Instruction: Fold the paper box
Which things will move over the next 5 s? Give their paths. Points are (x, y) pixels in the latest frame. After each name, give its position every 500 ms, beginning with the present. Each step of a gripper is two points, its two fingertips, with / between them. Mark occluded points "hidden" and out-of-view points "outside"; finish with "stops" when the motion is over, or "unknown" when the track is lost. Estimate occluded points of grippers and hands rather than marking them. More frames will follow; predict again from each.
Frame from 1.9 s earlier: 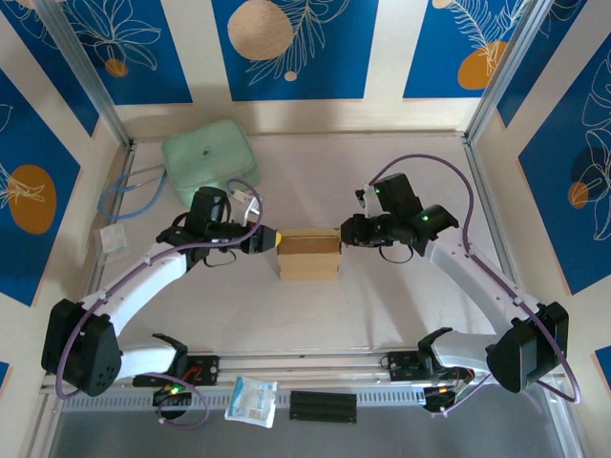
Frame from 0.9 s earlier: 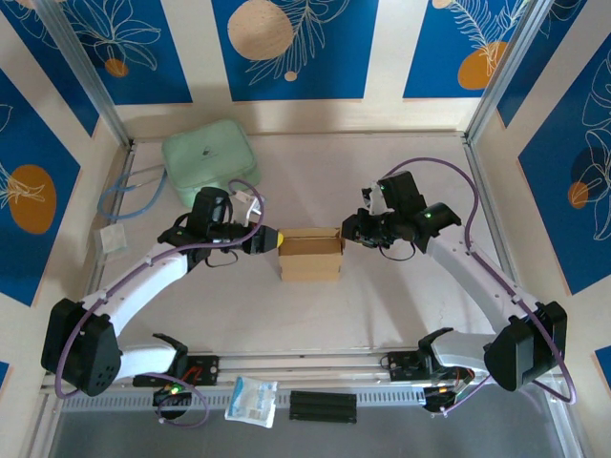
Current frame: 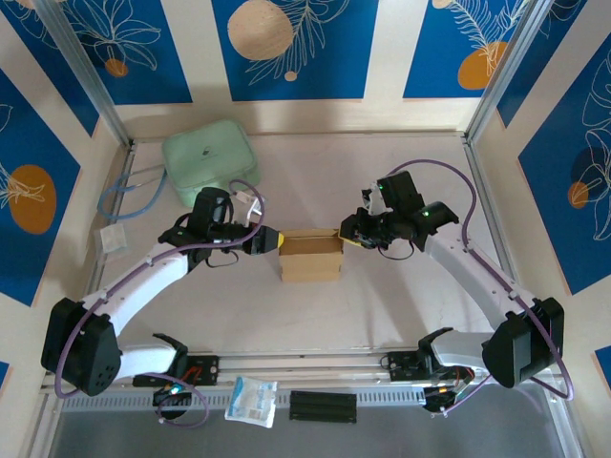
robot's left gripper: (278, 238)/(283, 239) (278, 238)/(283, 239) (280, 239)/(285, 240) (278, 244)/(286, 246) (273, 235)/(289, 240) (266, 221)/(287, 225) (270, 234)/(288, 232) (275, 242)/(290, 241) (270, 243)/(289, 240) (271, 250)/(289, 248) (266, 246)/(287, 243)
robot's right gripper: (341, 235)/(346, 237) (342, 235)/(347, 237) (342, 237)/(346, 239) (341, 240)/(346, 242) (338, 236)/(353, 241) (339, 222)/(358, 228) (337, 223)/(356, 228) (338, 231)/(357, 235) stops

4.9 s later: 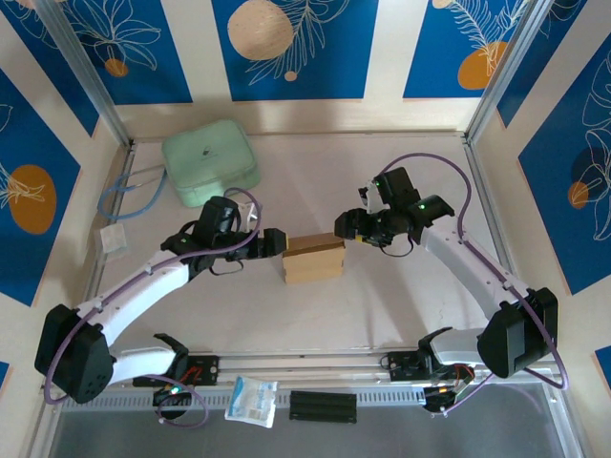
brown cardboard box: (313, 258) (314, 258) (314, 258) (316, 279) (317, 301) (318, 310) (319, 310) (319, 232) (318, 201) (317, 183) (317, 183)
robot's left gripper: (266, 246)/(287, 243) (269, 252)/(286, 249) (269, 251)/(287, 248) (277, 253)/(290, 252) (268, 264)/(288, 263) (275, 295)/(298, 292) (289, 308)/(308, 307) (295, 233)/(313, 231) (296, 184)/(312, 181) (292, 182)/(316, 179) (278, 178)/(307, 176)
robot's right gripper: (338, 233)/(357, 237) (339, 244)/(359, 248) (339, 238)/(358, 242) (340, 248)/(354, 250) (348, 266)/(365, 268) (337, 289)/(360, 293) (331, 306)/(349, 309) (332, 223)/(347, 229) (328, 186)/(343, 192) (325, 179)/(345, 185) (332, 166)/(359, 171)

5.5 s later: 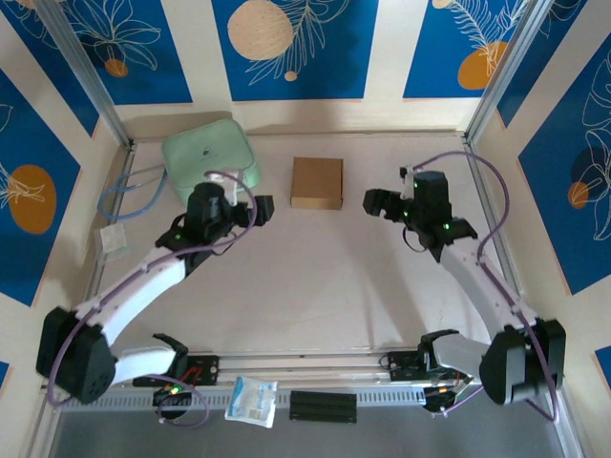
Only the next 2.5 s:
robot's left gripper: (237, 195)/(269, 198) (189, 220)/(226, 223) (180, 223)/(216, 229) (179, 228)/(213, 230) (184, 223)/(216, 225) (180, 219)/(212, 220)
robot's right gripper: (370, 197)/(399, 201) (388, 210)/(420, 214) (388, 217)/(419, 218) (386, 213)/(416, 212) stops

